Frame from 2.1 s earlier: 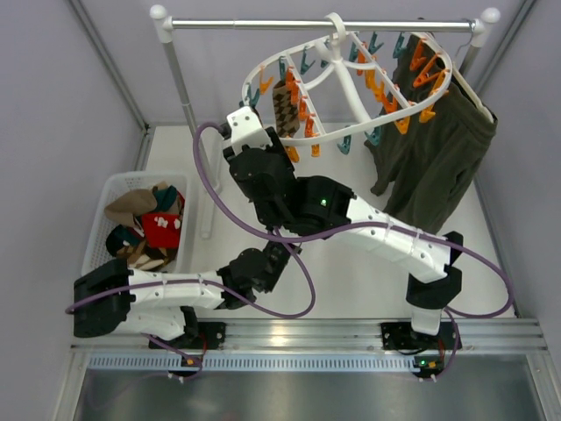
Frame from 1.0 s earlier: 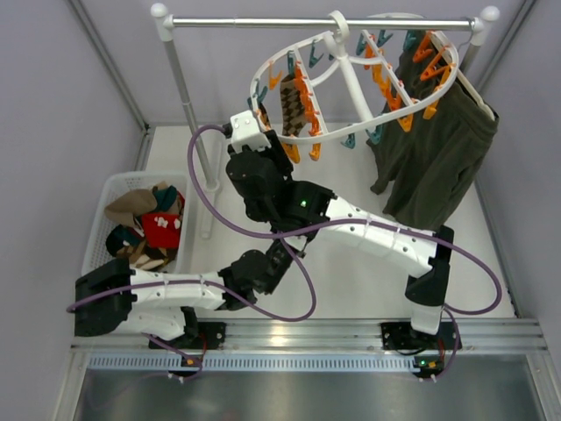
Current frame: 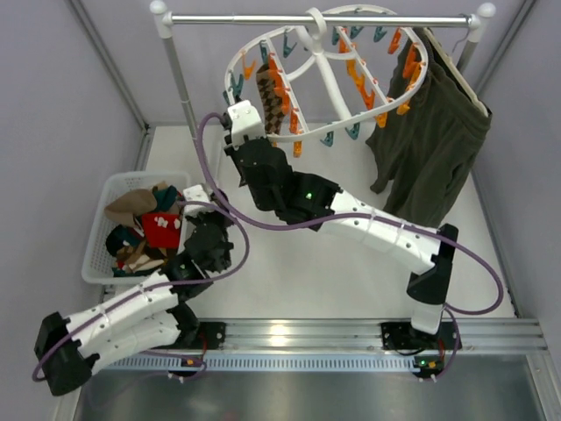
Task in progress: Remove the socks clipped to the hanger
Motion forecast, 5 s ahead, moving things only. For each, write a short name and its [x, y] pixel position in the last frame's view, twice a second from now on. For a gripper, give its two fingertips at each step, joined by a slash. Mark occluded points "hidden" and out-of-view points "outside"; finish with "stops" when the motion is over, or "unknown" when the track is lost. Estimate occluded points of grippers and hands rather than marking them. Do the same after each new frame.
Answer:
white clip hanger: [327, 79] [329, 84] [327, 87] [326, 86] [325, 87] [318, 89] [321, 89] [318, 90] stops
black sock: [221, 210] [151, 215] [121, 225] [121, 246] stops
mustard and dark brown argyle sock: [243, 143] [235, 164] [252, 149] [231, 139] [248, 133] [242, 121] [247, 117] [251, 106] [259, 101] [262, 101] [243, 112]
tan and brown argyle sock: [272, 103] [264, 111] [281, 112] [269, 105] [292, 105] [285, 104] [297, 104] [305, 100] [317, 102] [325, 108] [313, 105]
robot's left gripper: [216, 194]/[216, 194] [129, 200]/[129, 200] [128, 223]/[146, 195] [186, 174]/[209, 164] [224, 163]/[251, 166] [233, 153]/[261, 157] [237, 139]/[264, 143] [241, 117]/[268, 124] [244, 107]/[271, 115] [266, 112]/[266, 112] [241, 121]/[241, 121]
robot's right gripper: [243, 144]/[251, 140] [234, 157]/[246, 149] [261, 169]/[269, 160] [269, 187]/[280, 173] [285, 205]/[298, 185] [288, 218]/[308, 183] [294, 226]/[312, 189] [295, 227]/[312, 189] [290, 229]/[306, 191] [289, 229]/[305, 191] [296, 230]/[312, 191]

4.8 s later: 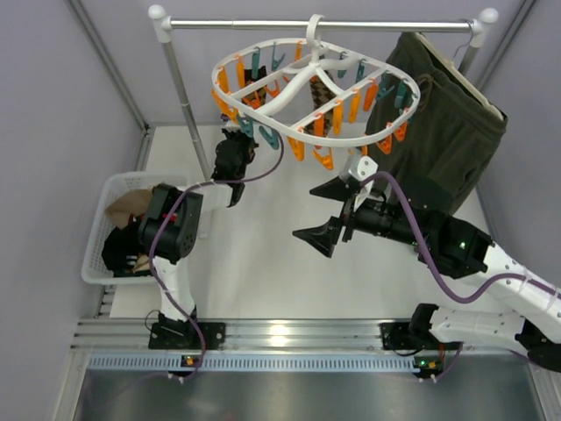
white clip hanger: [316, 94] [318, 91] [318, 89] [322, 90] [323, 91] [323, 88] [322, 84] stops
mustard and dark brown argyle sock: [251, 105] [226, 126] [204, 144] [213, 168] [245, 191] [293, 194] [336, 196] hidden hidden [387, 197] [388, 195]
tan and brown argyle sock: [321, 105] [296, 105] [272, 111] [254, 122] [258, 124] [256, 153] [255, 180] [267, 180] [268, 183] [271, 185] [275, 186]
robot's left gripper: [249, 119]/[249, 119] [222, 138]/[222, 138] [192, 149]/[192, 149] [203, 167]/[203, 167] [259, 205]/[259, 205] [320, 222]/[320, 222] [357, 214]/[357, 214] [380, 206]/[380, 206] [387, 202]/[387, 202] stops
robot's right gripper: [294, 230]/[310, 191] [303, 227]/[321, 189] [318, 207]/[342, 173] [310, 179]/[339, 148] [282, 179]/[310, 149] [286, 181]/[313, 150] [313, 173]/[341, 152] [310, 174]/[346, 157] [333, 162]/[368, 152] [338, 159]/[362, 153] [349, 151]/[358, 149]

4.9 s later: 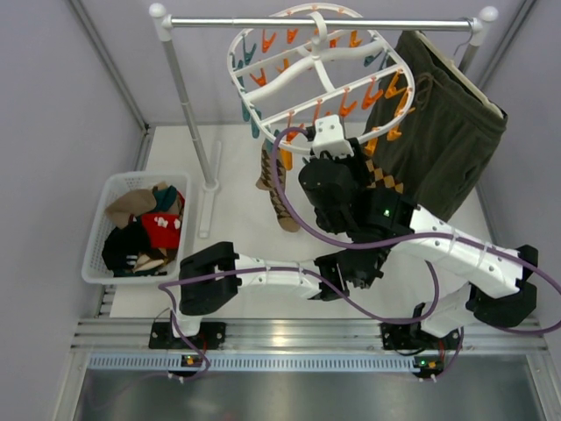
mustard and dark brown argyle sock: [388, 195] hidden [299, 230] [215, 232] [154, 230] [111, 227] [116, 234] stops
tan and brown argyle sock: [277, 187] [268, 183] [287, 189] [292, 190] [279, 182] [291, 195] [285, 180] [285, 184] [290, 184] [297, 181] [296, 187]
robot's left gripper: [391, 203]/[391, 203] [380, 216]/[380, 216] [305, 218]/[305, 218] [208, 200]/[208, 200] [129, 203]/[129, 203] [118, 216]/[133, 188] [157, 187]/[182, 168] [257, 187]/[275, 202] [287, 168]/[302, 186] [308, 176]/[309, 178] [302, 182]/[303, 183]
robot's right gripper: [346, 152]/[361, 149] [349, 149]/[357, 148] [365, 151]/[373, 149] [358, 151]/[366, 148] [347, 157]/[355, 153] [344, 164]/[357, 157] [342, 177]/[377, 159] [349, 193]/[380, 170] [349, 209]/[375, 181] [339, 220]/[359, 189] [325, 219]/[339, 186]

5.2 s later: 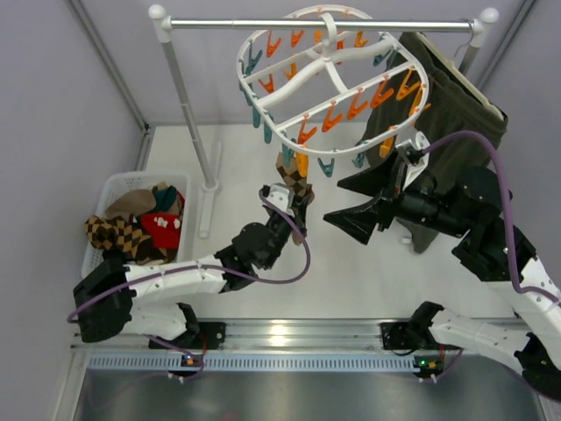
white clip hanger: [332, 83] [329, 84] [329, 80] [320, 79] [316, 79] [302, 80] [290, 81] [287, 81] [285, 83] [290, 88] [285, 90]
tan and brown argyle sock: [296, 192] [312, 203] [318, 216] [312, 217] [307, 217] [306, 219] [303, 224] [295, 229] [267, 229] [186, 220] [107, 166]
robot's left gripper: [308, 193]/[308, 193] [322, 207]/[323, 207] [327, 214]/[328, 215] [319, 214]/[320, 214] [316, 218]/[316, 218] [315, 221]/[316, 221] [315, 223]/[316, 223] [315, 225]/[316, 226] [267, 210]/[267, 210] [179, 195]/[179, 195] [127, 164]/[127, 163]
robot's right gripper: [325, 213]/[338, 182] [318, 188]/[333, 169] [301, 174]/[321, 164] [299, 165]/[319, 160] [296, 158]/[315, 157] [286, 151]/[303, 149] [278, 152]/[291, 149] [278, 152]/[283, 150] [278, 151]/[290, 148] [291, 176]/[313, 163] [327, 234]/[343, 207]

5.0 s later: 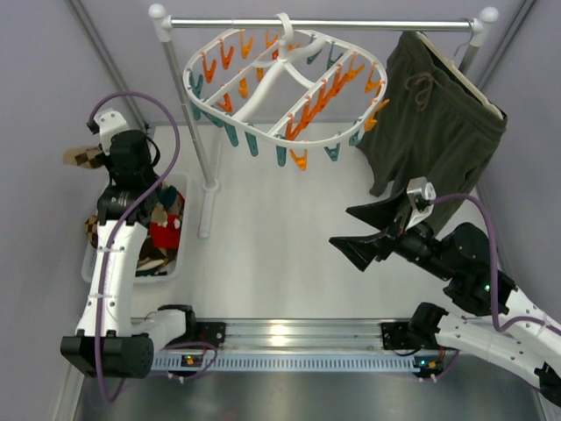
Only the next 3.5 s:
tan and brown argyle sock: [101, 161] [104, 177] [134, 192] [153, 202] [151, 204] [149, 199] stops
robot's left gripper: [118, 164]/[119, 164] [110, 190]/[111, 190] [138, 216]/[139, 215] [131, 216]/[149, 213] [121, 186]/[154, 174] [157, 198]/[191, 192] [166, 215]/[200, 218] [170, 216]/[203, 219]
robot's right gripper: [330, 236]/[346, 209] [336, 247]/[352, 218] [332, 251]/[349, 223] [330, 251]/[347, 223] [333, 236]/[357, 214] [382, 210]/[420, 207] [406, 216]/[447, 215] [410, 218]/[451, 217]

